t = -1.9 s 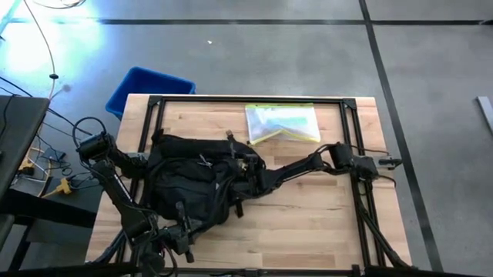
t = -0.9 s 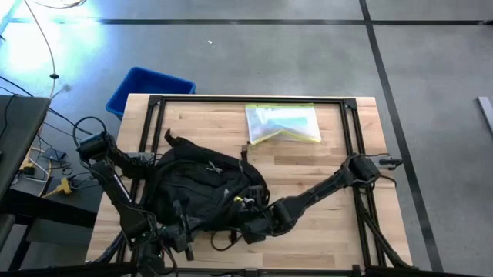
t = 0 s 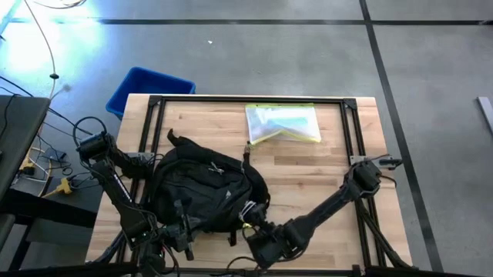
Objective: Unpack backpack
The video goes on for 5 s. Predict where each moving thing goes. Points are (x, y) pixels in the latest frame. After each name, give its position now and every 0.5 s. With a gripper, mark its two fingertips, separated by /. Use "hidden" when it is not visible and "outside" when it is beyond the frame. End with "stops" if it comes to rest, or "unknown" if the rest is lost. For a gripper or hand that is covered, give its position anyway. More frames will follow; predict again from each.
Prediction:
small black and white package: (246, 208) (247, 204) hidden hidden hidden hidden (282, 199) (309, 174) (333, 150) (329, 148) (325, 150)
robot's right gripper: (255, 231)/(250, 220) (255, 214)/(253, 206) (247, 208)/(245, 200) (240, 195)/(239, 188) (237, 190)/(237, 189) (265, 216)/(265, 215) (298, 205)/(298, 205) (325, 173)/(326, 173) (338, 165)/(339, 165) (332, 160)/(337, 159) (323, 163)/(334, 159)

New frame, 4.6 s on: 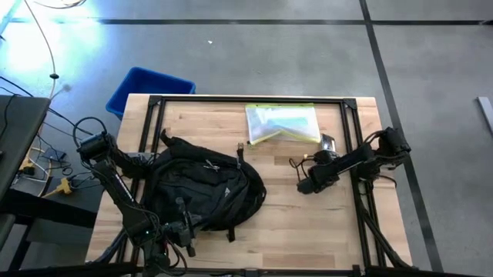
black backpack: (205, 186) (205, 186) (205, 179) (205, 174) (205, 170) (204, 161) (203, 152) (203, 150) (207, 151) (205, 148) (200, 142)
robot's left gripper: (212, 219)/(212, 219) (212, 220)/(212, 220) (202, 211)/(202, 211) (200, 172)/(200, 172) (217, 236)/(217, 236) (210, 223)/(210, 224) (183, 166)/(184, 168) (171, 162)/(176, 169) (185, 177)/(188, 185) (202, 196)/(204, 206) (211, 182)/(213, 190)
robot's right gripper: (331, 162)/(338, 160) (319, 163)/(330, 158) (293, 167)/(303, 159) (280, 169)/(289, 161) (278, 171)/(286, 162) (279, 172)/(286, 163) (278, 172)/(286, 163) (278, 175)/(285, 166) (266, 156)/(268, 148) (258, 147)/(257, 140) (259, 139)/(260, 137)

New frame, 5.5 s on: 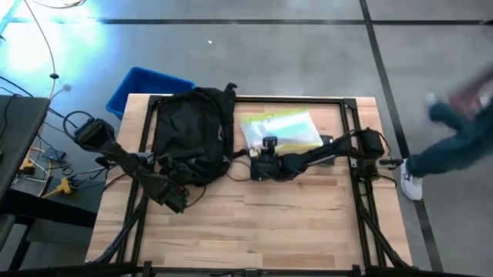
translucent pouch with yellow zipper: (280, 132) (280, 171) (281, 184) (281, 188) (280, 188) (277, 188) (276, 185) (273, 189) (270, 187) (259, 186) (264, 190)
blue and white pill organizer: (286, 125) (288, 167) (289, 180) (290, 184) (288, 185) (287, 186) (285, 183) (283, 186) (279, 185) (269, 187) (274, 190)
robot's left gripper: (181, 166)/(184, 172) (195, 202)/(196, 208) (233, 208)/(232, 214) (243, 196)/(243, 201) (246, 200)/(246, 202) (243, 200)/(243, 200) (242, 193)/(242, 193) (243, 201)/(243, 201) (235, 198)/(235, 198) (216, 184)/(216, 184) (225, 193)/(225, 193)
robot's right gripper: (260, 150)/(260, 150) (254, 186)/(254, 186) (255, 201)/(255, 201) (253, 200)/(253, 200) (251, 200)/(251, 200) (252, 209)/(254, 199) (243, 218)/(245, 207) (237, 213)/(239, 204) (243, 208)/(243, 208) (256, 201)/(256, 201) (235, 218)/(236, 214)

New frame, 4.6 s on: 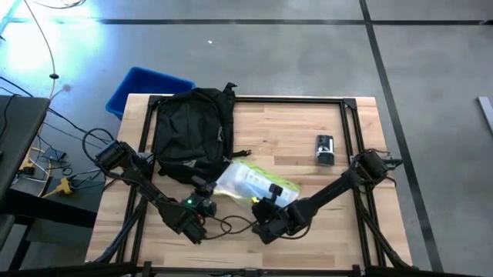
translucent pouch with yellow zipper: (257, 186) (265, 192) (268, 196) (268, 197) (259, 192) (269, 185) (270, 182) (268, 182) (267, 180) (264, 176) (262, 174)
blue and white pill organizer: (267, 187) (275, 191) (278, 195) (278, 195) (272, 191) (279, 181) (280, 177) (277, 178) (276, 176) (272, 171) (269, 168)
robot's left gripper: (216, 184)/(216, 184) (228, 195)/(228, 195) (232, 202)/(232, 202) (229, 201)/(229, 201) (220, 195)/(220, 195) (207, 179)/(207, 179) (232, 212)/(231, 214) (239, 213)/(234, 219) (243, 206)/(243, 207) (221, 179)/(221, 179) (229, 191)/(229, 191)
robot's right gripper: (253, 202)/(253, 202) (235, 216)/(236, 210) (230, 212)/(232, 204) (233, 209)/(233, 209) (246, 203)/(246, 203) (280, 200)/(280, 200) (278, 200)/(278, 200) (276, 201)/(276, 201) (276, 201)/(276, 201) (302, 197)/(302, 197) (304, 198)/(304, 198)

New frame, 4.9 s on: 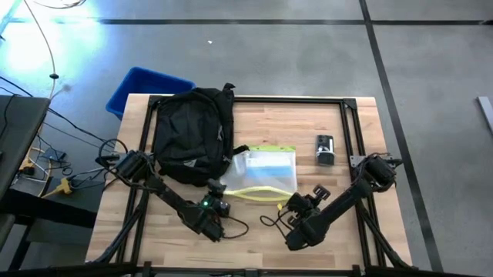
robot's left gripper: (226, 186)/(226, 186) (240, 208)/(239, 211) (238, 204)/(237, 207) (233, 200)/(232, 203) (233, 200)/(232, 203) (233, 200)/(232, 203) (232, 200)/(232, 203) (232, 200)/(232, 203) (230, 196)/(230, 199) (235, 182)/(234, 184) (235, 185)/(235, 187)
robot's right gripper: (305, 196)/(305, 196) (277, 212)/(280, 207) (258, 202)/(262, 193) (252, 196)/(256, 184) (256, 203)/(259, 190) (254, 202)/(257, 192) (256, 214)/(256, 205) (270, 195)/(272, 185) (280, 131)/(286, 126) (246, 112)/(251, 108) (246, 118)/(255, 110)

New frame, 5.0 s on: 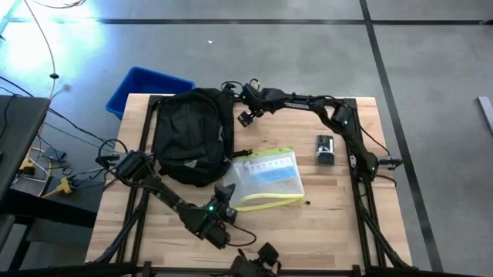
translucent pouch with yellow zipper: (263, 179) (263, 179) (263, 179) (263, 178) (263, 173) (264, 169) (265, 168) stops
blue and white pill organizer: (272, 171) (272, 171) (272, 171) (272, 170) (273, 166) (273, 163) (275, 173) (280, 192) (286, 175) (290, 125) (294, 116)
robot's right gripper: (246, 118)/(255, 110) (254, 131)/(261, 117) (271, 227)/(272, 209) (254, 213)/(254, 197) (261, 185)/(259, 172) (256, 175)/(256, 163) (256, 179)/(256, 173) (268, 228)/(267, 221) (277, 164)/(279, 160) (273, 127)/(274, 122) (279, 115)/(281, 110)

